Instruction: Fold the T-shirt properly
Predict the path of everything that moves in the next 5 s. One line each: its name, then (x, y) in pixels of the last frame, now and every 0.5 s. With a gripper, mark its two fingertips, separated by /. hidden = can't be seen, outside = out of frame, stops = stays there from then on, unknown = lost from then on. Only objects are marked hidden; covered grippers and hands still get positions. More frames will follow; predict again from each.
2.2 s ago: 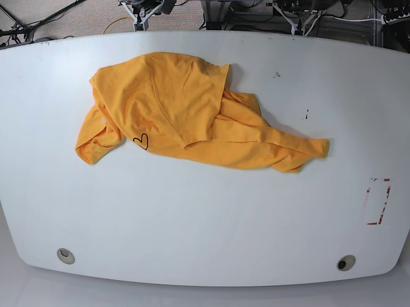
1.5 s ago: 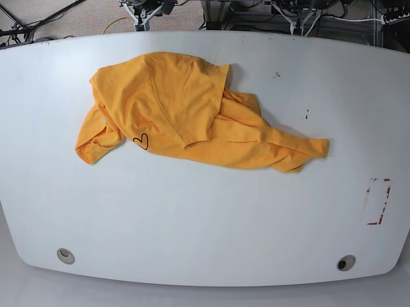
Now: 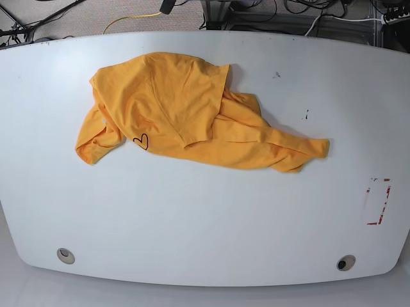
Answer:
robot's left gripper: outside (352, 13)/(329, 8) (360, 35)/(335, 32) (366, 52)/(329, 51) (368, 72)/(331, 71) (368, 91)/(330, 89) (362, 103)/(324, 101) (362, 102)/(324, 100) (363, 104)/(325, 102) (366, 121)/(327, 125) (361, 155)/(325, 165)
robot's right gripper: outside (134, 1)/(128, 2) (124, 39)/(117, 40) (132, 67)/(120, 69) (149, 67)/(125, 71) (130, 67)/(108, 66) (112, 69)/(91, 64) (117, 73)/(98, 69) (127, 83)/(115, 81) (124, 76)/(123, 76) (119, 73)/(118, 73)

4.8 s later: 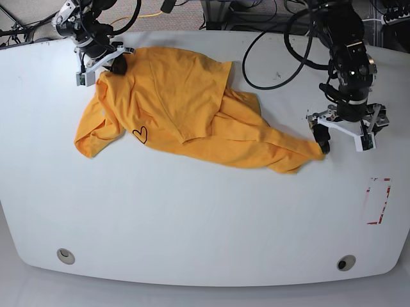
orange T-shirt: (187, 112) (187, 112) (187, 111) (188, 108) (205, 122) (214, 165) (222, 213) (233, 262) (236, 265) (216, 230) (198, 186)
robot's left gripper: (367, 145)/(330, 155) (350, 161)/(317, 171) (339, 154)/(307, 165) (320, 161)/(318, 162) (351, 194)/(349, 195) (379, 235)/(376, 236) (406, 294)/(403, 295) outside outside (391, 260)/(389, 261) (364, 191)/(362, 191)
robot's right gripper: (120, 72)/(119, 72) (119, 72)/(118, 72) (119, 72)/(118, 72) (113, 75)/(113, 75) (99, 115)/(98, 115) (91, 167)/(90, 167) (71, 237)/(69, 238) outside outside (72, 248)/(71, 248) (87, 172)/(86, 173)

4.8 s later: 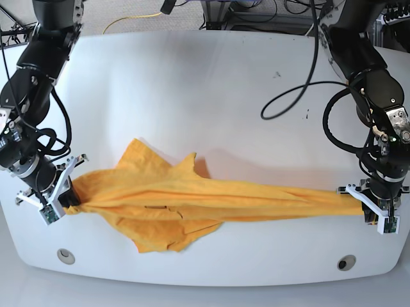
orange T-shirt: (192, 200) (204, 171) (214, 147) (220, 134) (224, 126) (225, 119) stops
robot's left gripper: (373, 223)/(370, 223) (363, 162)/(360, 162) (371, 104)/(369, 104) (369, 84)/(367, 83) (380, 78)/(366, 75) (389, 101)/(356, 96) (404, 154)/(371, 152) (396, 184)/(365, 184) (389, 189)/(359, 191) (383, 189)/(356, 196) (364, 190)/(340, 198)
robot's right gripper: (79, 204)/(78, 205) (86, 145)/(85, 145) (102, 88)/(101, 88) (104, 67)/(103, 67) (108, 63)/(91, 66) (110, 93)/(84, 95) (96, 138)/(72, 137) (102, 187)/(83, 183) (110, 182)/(92, 177) (127, 180)/(115, 176) (129, 176)/(124, 175)

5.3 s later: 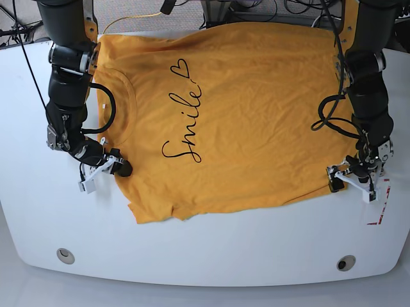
orange T-shirt: (225, 118) (226, 118) (232, 120) (231, 142) (226, 211) (230, 264) (223, 240) (218, 208) (216, 180) (215, 156) (219, 150)
robot's left gripper: (359, 187)/(333, 194) (343, 192)/(339, 193) (356, 213)/(355, 213) (368, 232)/(366, 232) (400, 280)/(398, 280) outside (409, 272)/(408, 272) (382, 194)/(381, 194) (373, 143)/(372, 143) (371, 123)/(370, 123) (378, 129)/(376, 128)
robot's right gripper: (128, 176)/(123, 175) (128, 176)/(123, 174) (120, 173)/(120, 173) (104, 198)/(104, 198) (69, 271)/(69, 271) outside (70, 245)/(70, 245) (79, 174)/(78, 174) (95, 131)/(94, 131) (109, 93)/(107, 94) (109, 92)/(90, 99)

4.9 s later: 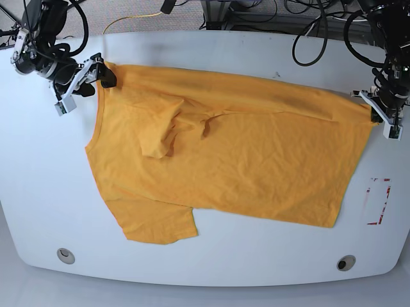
orange T-shirt: (219, 150) (219, 150) (222, 149) (222, 149) (222, 150) (222, 150) (222, 150) (223, 145) (225, 133) (219, 113) (218, 109)
robot's left gripper: (377, 127)/(376, 126) (378, 136)/(377, 136) (371, 153)/(370, 153) (370, 157)/(369, 157) (381, 162)/(365, 162) (394, 159)/(375, 158) (371, 146)/(352, 142) (362, 146)/(355, 145) (374, 117)/(372, 116) (399, 88)/(390, 85) (397, 100)/(384, 95)
robot's right gripper: (113, 89)/(94, 95) (120, 89)/(101, 94) (121, 88)/(102, 93) (120, 91)/(102, 96) (122, 90)/(103, 96) (118, 74)/(98, 79) (123, 79)/(103, 82) (118, 79)/(117, 79) (104, 72)/(104, 72) (99, 66)/(87, 70) (109, 78)/(91, 85)

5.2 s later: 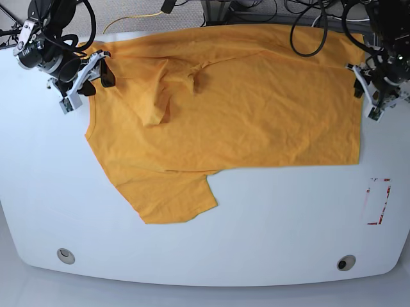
orange T-shirt: (218, 109) (218, 109) (218, 111) (219, 112) (219, 112) (221, 113) (223, 114) stops
robot's left gripper: (367, 110)/(355, 104) (359, 122)/(347, 117) (358, 130)/(346, 126) (358, 129)/(347, 124) (361, 129)/(349, 124) (364, 128)/(352, 124) (364, 128)/(352, 123) (370, 140)/(358, 135) (381, 148)/(369, 144) (380, 153)/(368, 148) (386, 151)/(373, 147)
robot's right gripper: (111, 89)/(95, 96) (134, 106)/(117, 114) (146, 125)/(130, 132) (166, 122)/(151, 130) (157, 121)/(157, 121) (146, 133)/(145, 133) (144, 148)/(143, 149) (140, 144)/(119, 154) (115, 131)/(93, 138) (101, 166)/(81, 168) (106, 177)/(88, 175)

